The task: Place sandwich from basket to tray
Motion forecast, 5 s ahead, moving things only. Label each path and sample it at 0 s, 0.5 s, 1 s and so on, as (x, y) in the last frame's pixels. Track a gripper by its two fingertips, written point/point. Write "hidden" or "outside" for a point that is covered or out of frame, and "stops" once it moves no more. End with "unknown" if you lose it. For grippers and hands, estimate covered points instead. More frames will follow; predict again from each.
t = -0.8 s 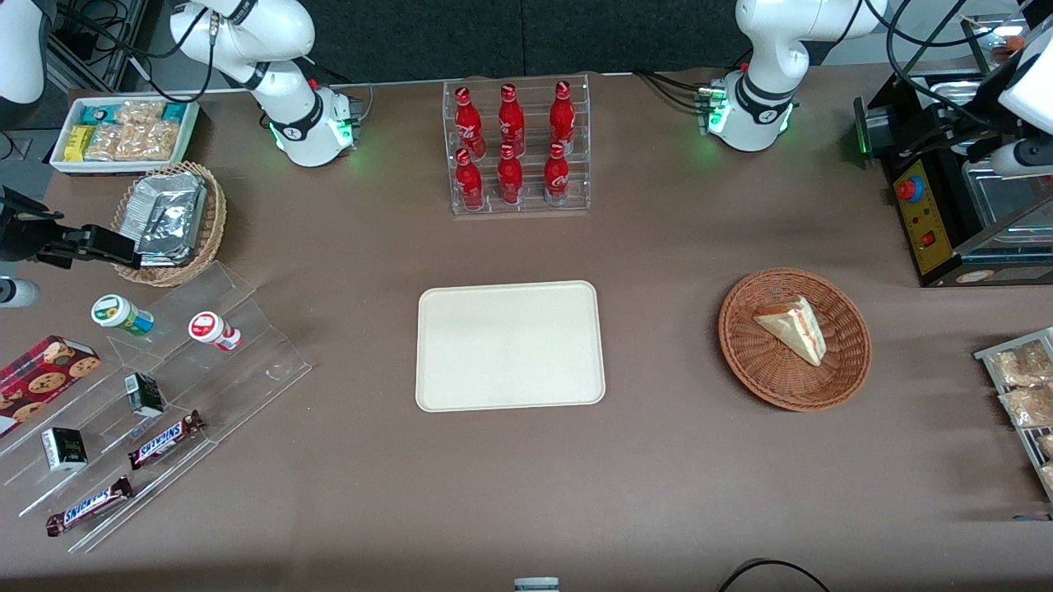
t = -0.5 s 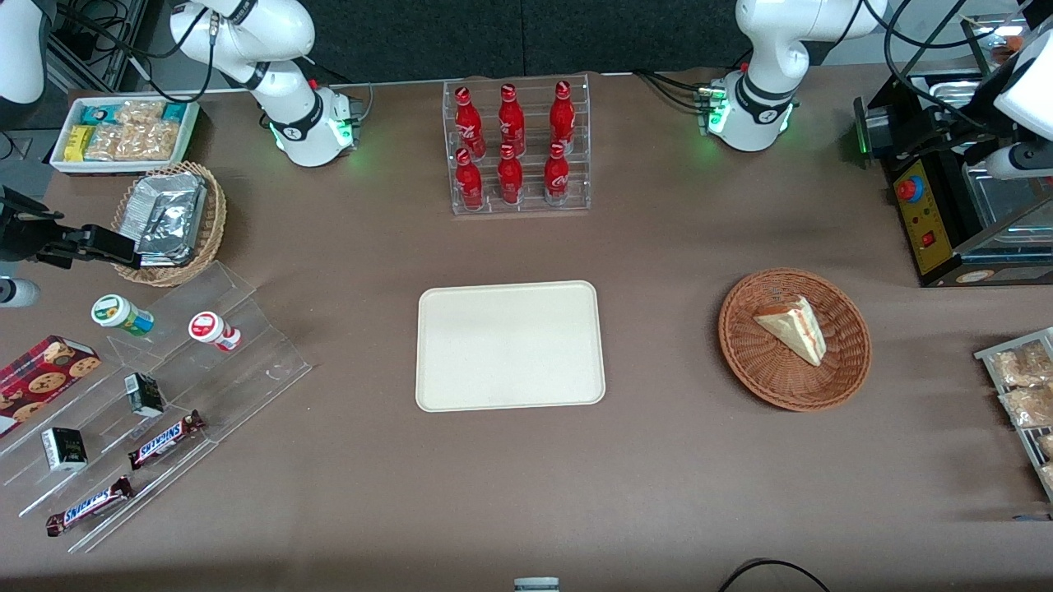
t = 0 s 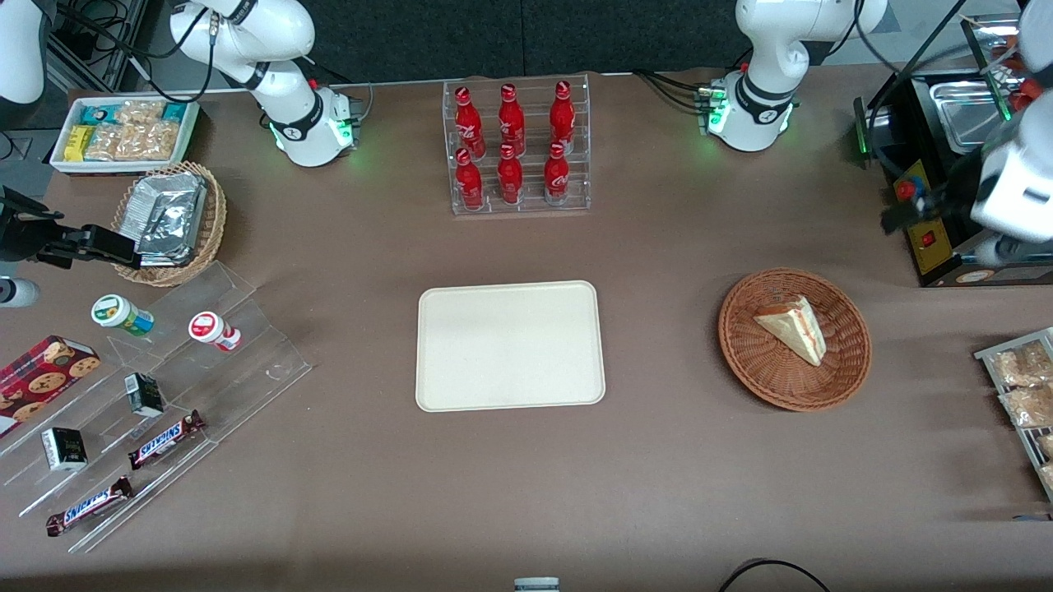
triangular sandwich: (793, 329) (793, 329) (793, 329) (793, 329) (793, 329) (791, 313) (762, 303) (654, 310) (565, 322) (533, 333) (530, 337)
gripper: (887, 230)/(948, 208) (855, 300)/(887, 261) (817, 317)/(840, 280) (800, 332)/(820, 296) (783, 333)/(802, 300) (790, 316)/(798, 304) (767, 278)/(773, 272) (640, 277)/(648, 273) (543, 293)/(551, 291) (532, 310)/(538, 309) (526, 316)/(533, 314)

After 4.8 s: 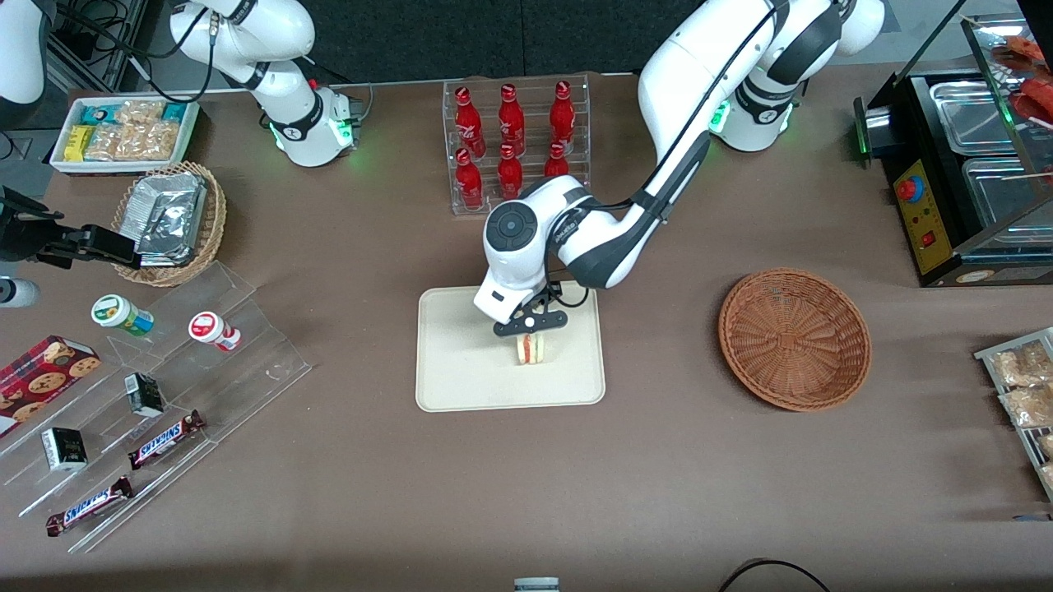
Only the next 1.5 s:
gripper: (525, 312)/(532, 310) (518, 320)/(542, 316) (535, 308)/(583, 293) (686, 264)/(744, 236)

